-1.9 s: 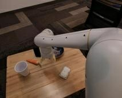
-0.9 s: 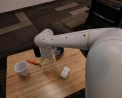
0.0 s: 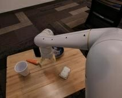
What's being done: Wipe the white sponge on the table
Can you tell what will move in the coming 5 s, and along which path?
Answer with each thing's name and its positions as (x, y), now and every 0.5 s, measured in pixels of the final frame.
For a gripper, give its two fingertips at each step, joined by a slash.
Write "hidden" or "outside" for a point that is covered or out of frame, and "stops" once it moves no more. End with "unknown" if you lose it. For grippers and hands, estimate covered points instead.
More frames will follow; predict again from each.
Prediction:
robot's right gripper: (42, 64)/(54, 63) (42, 64)/(54, 63) (42, 64)/(54, 63) (42, 64)/(54, 63) (42, 64)/(54, 63) (42, 64)/(54, 63) (43, 65)/(55, 63) (48, 67)/(59, 65) (55, 70)/(66, 71) (57, 72)/(68, 74) (57, 72)/(68, 74)

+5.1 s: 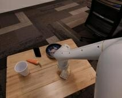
white sponge: (65, 73) (65, 73) (64, 73) (59, 71) (54, 69) (54, 67) (60, 67) (69, 69) (68, 74) (62, 73) (59, 71)
robot's right gripper: (58, 72)/(68, 75) (59, 73)/(70, 76) (61, 73)/(68, 75) (60, 73)/(61, 73) (52, 70)/(53, 70) (53, 67)/(54, 67) (60, 67)/(60, 67) (68, 70)/(69, 70) (66, 75)/(67, 75) (59, 74)/(60, 74) (56, 72)/(56, 72)

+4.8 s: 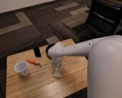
white sponge: (58, 72) (60, 69) (67, 72) (64, 72) (57, 69) (55, 67) (61, 68) (67, 70) (67, 72) (64, 70) (59, 67)
robot's right gripper: (56, 72)/(57, 72) (59, 70)/(60, 70) (65, 73)/(66, 73) (59, 73)/(60, 73) (52, 70)/(52, 69) (54, 68)/(55, 67) (62, 69)/(63, 69) (68, 70)/(69, 70) (65, 73)/(66, 73) (60, 70)/(61, 70) (54, 67)/(55, 67)

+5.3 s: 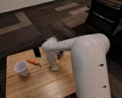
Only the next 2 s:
white sponge: (55, 66) (52, 67) (49, 68) (47, 69) (49, 69)
robot's right gripper: (51, 67)/(51, 67) (45, 68)/(46, 68) (45, 68)/(46, 68) (46, 70)/(47, 70) (47, 71)/(50, 70)

